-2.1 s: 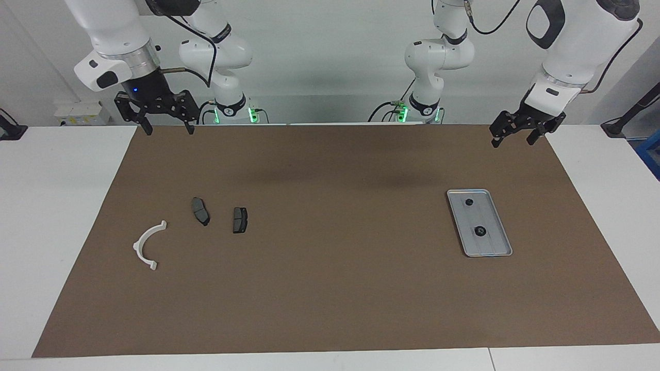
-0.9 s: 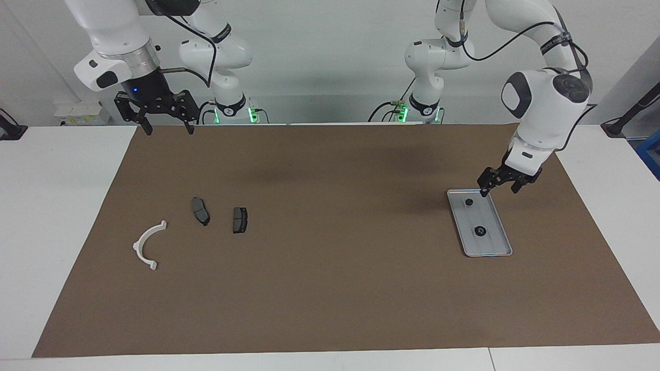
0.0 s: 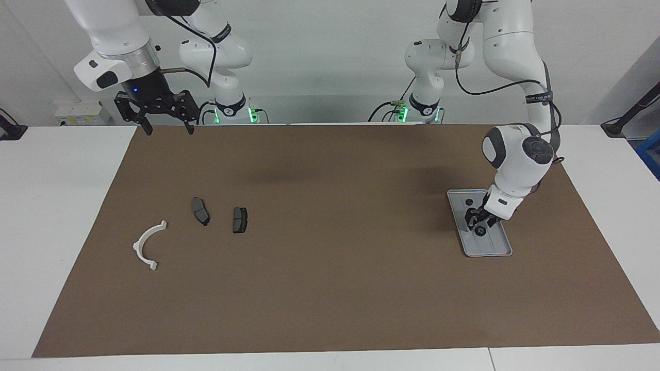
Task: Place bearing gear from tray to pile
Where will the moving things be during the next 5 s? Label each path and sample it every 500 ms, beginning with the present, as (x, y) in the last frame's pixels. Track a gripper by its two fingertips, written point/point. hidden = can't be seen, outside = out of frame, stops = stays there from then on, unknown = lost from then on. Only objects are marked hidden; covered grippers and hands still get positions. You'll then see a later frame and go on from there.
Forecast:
larger black bearing gear: (480, 231) (480, 231) (478, 230) (456, 227) (387, 225) (374, 225) (363, 226) stops
robot's left gripper: (472, 228)/(491, 225) (473, 231)/(489, 228) (476, 232)/(485, 230) (454, 229)/(463, 225) (374, 228)/(382, 224) (358, 229)/(367, 225) (389, 227)/(414, 215) (468, 210)/(494, 204) (457, 205)/(481, 200) (461, 203)/(479, 199) (465, 205)/(482, 201)
robot's right gripper: (151, 132)/(190, 132) (151, 133)/(190, 132) (151, 133)/(190, 132) (151, 133)/(190, 132) (153, 136)/(192, 135) (183, 174)/(218, 172) (212, 189)/(245, 191) (278, 196)/(308, 202) (326, 207)/(354, 215) (346, 220)/(373, 229) (349, 225)/(375, 234)

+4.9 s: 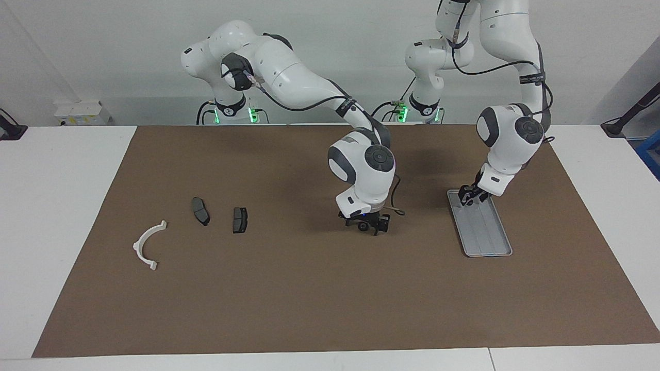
larger black bearing gear: (363, 226) (363, 226) (363, 226) (334, 222) (255, 229) (201, 257) (187, 269) stops
smaller black bearing gear: (469, 202) (469, 202) (472, 199) (487, 188) (451, 192) (382, 220) (369, 237) stops
robot's left gripper: (464, 204)/(482, 201) (464, 205)/(478, 202) (469, 202)/(475, 201) (494, 183)/(501, 182) (458, 193)/(464, 190) (383, 222)/(389, 218) (369, 241)/(374, 238) (370, 239)/(376, 236) (398, 235)/(419, 221) (473, 182)/(500, 172) (481, 170)/(509, 161)
robot's right gripper: (349, 225)/(375, 234) (349, 223)/(373, 231) (358, 227)/(368, 230) (345, 225)/(355, 228) (243, 222)/(256, 222) (195, 259)/(208, 257) (182, 273)/(194, 270) (184, 274)/(196, 271) (189, 254)/(221, 247) (291, 202)/(322, 207) (344, 209)/(373, 217)

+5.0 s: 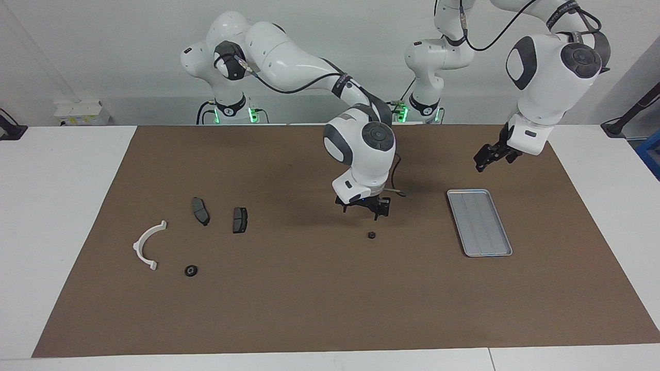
smaller black bearing gear: (371, 235) (371, 235) (371, 235) (371, 235) (371, 235) (371, 235) (371, 235) (354, 237) (282, 247) (263, 254) (231, 268)
robot's left gripper: (481, 170)/(509, 161) (480, 170)/(508, 161) (481, 169)/(509, 160) (481, 169)/(509, 160) (481, 169)/(509, 160) (481, 169)/(509, 160) (481, 169)/(509, 160) (481, 169)/(509, 160) (492, 155)/(521, 146) (492, 149)/(521, 140) (493, 148)/(522, 139)
robot's right gripper: (345, 210)/(374, 218) (356, 219)/(384, 226) (355, 225)/(382, 231) (357, 228)/(377, 232) (358, 230)/(378, 234) (358, 234)/(376, 238) (363, 236)/(371, 237) (352, 236)/(359, 238) (249, 257)/(258, 256) (224, 277)/(232, 275) (219, 273)/(231, 271)

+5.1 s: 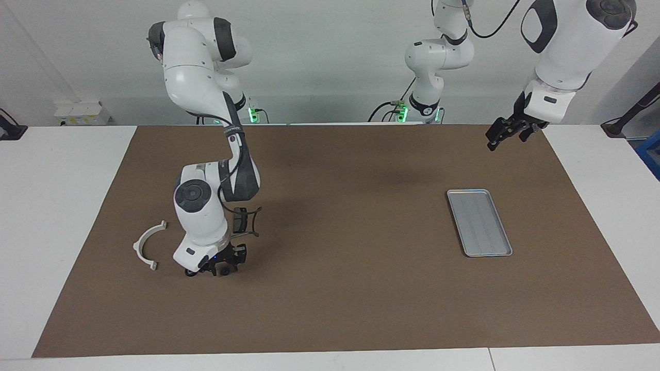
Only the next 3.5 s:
robot's right gripper: (216, 274)/(234, 270) (208, 273)/(240, 266) (197, 273)/(230, 266) (176, 239)/(212, 234) (160, 147)/(199, 143) (163, 126)/(201, 122) stops

